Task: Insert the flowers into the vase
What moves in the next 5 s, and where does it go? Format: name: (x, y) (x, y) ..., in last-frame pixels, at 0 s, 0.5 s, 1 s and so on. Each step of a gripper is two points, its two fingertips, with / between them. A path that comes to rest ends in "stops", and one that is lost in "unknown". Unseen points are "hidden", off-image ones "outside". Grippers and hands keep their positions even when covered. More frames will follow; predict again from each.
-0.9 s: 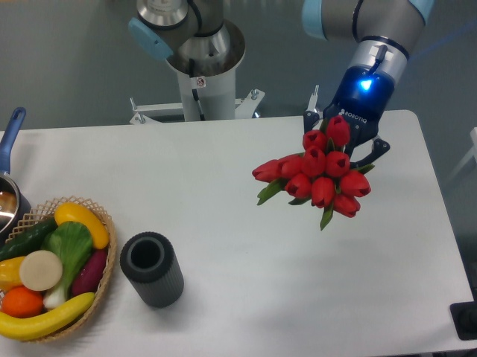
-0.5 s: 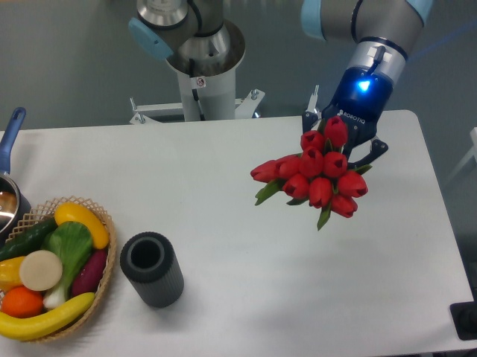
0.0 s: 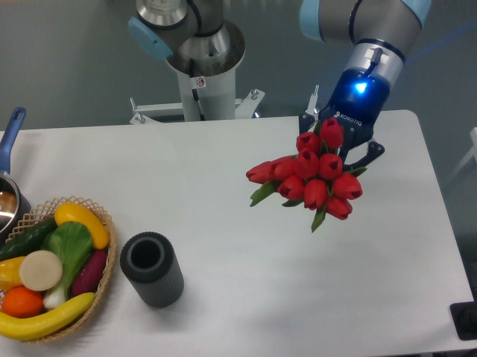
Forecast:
red tulip bouquet: (308, 173) (256, 169) (200, 166) (155, 156) (116, 157) (96, 171) (97, 193) (105, 212) (112, 227) (114, 239) (116, 242)
gripper: (324, 191)/(306, 183) (305, 194)/(287, 185) (223, 195)/(209, 182) (169, 185)/(158, 170) (125, 193)/(116, 176) (103, 202)/(96, 185) (105, 221)/(98, 204) (112, 235)/(105, 217) (120, 247)/(112, 229) (124, 259)/(117, 242) (122, 261)/(114, 241)

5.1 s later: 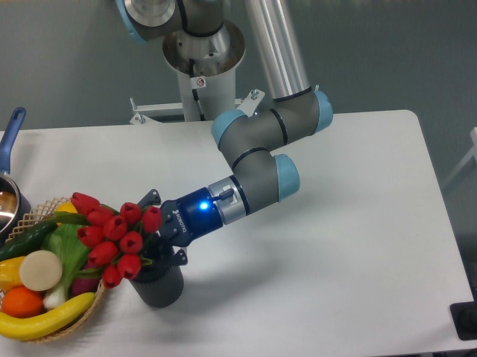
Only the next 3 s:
red tulip bouquet: (116, 242) (135, 249) (140, 258) stops
gripper: (122, 262)/(113, 240) (143, 273)/(122, 227) (161, 275)/(137, 232) (173, 275)/(149, 234) (214, 264)/(184, 227) (292, 233)/(253, 207) (363, 174)/(317, 162)

